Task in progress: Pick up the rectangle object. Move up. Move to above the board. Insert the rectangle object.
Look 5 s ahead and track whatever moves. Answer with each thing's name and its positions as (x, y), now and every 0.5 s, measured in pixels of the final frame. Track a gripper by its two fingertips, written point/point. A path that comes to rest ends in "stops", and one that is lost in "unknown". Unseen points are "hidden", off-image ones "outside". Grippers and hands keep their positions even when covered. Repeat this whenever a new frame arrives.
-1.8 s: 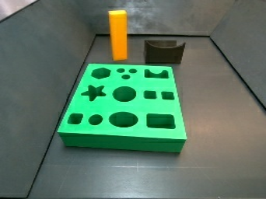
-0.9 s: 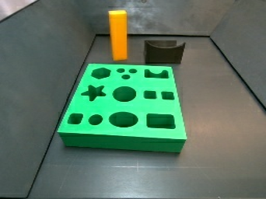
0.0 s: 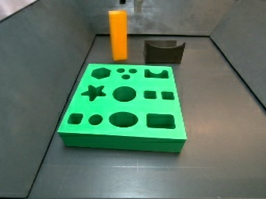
orange rectangular block: (118, 35) (118, 35) (118, 34) (118, 33) (118, 32) (118, 27) (115, 18) (106, 7) (112, 4) (123, 3) (133, 2)
gripper: (138, 12)/(124, 4) (133, 18)/(123, 10) (117, 26)/(114, 20) (117, 25)/(114, 21) (117, 23)/(114, 19) (117, 18)/(114, 14) (115, 5)/(112, 2) outside outside outside outside

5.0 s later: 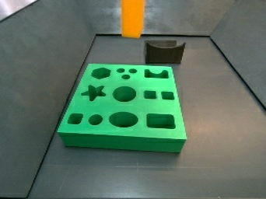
orange rectangular block: (133, 2) (134, 9) (135, 16) (136, 23) (138, 35) (145, 49) (154, 58) (156, 63) (158, 66) (161, 69) (165, 74)
gripper: outside outside outside outside (137, 19)/(127, 10) (144, 38)/(136, 27) (149, 47)/(144, 35) (153, 52)/(153, 39) (156, 55)/(156, 42) (154, 57)/(154, 44) (159, 64)/(157, 51)

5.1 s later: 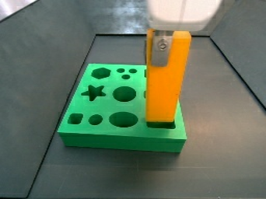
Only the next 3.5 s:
orange rectangular block: (166, 75) (168, 78) (167, 81) (166, 84) (167, 84) (168, 86) (166, 92) (162, 105)
gripper: (161, 64)/(159, 51) (164, 67)/(161, 54) (164, 69)/(161, 56) (162, 75)/(159, 62) (163, 75)/(160, 61) (166, 77)/(163, 64) (164, 85)/(161, 71) (161, 101)/(158, 87)

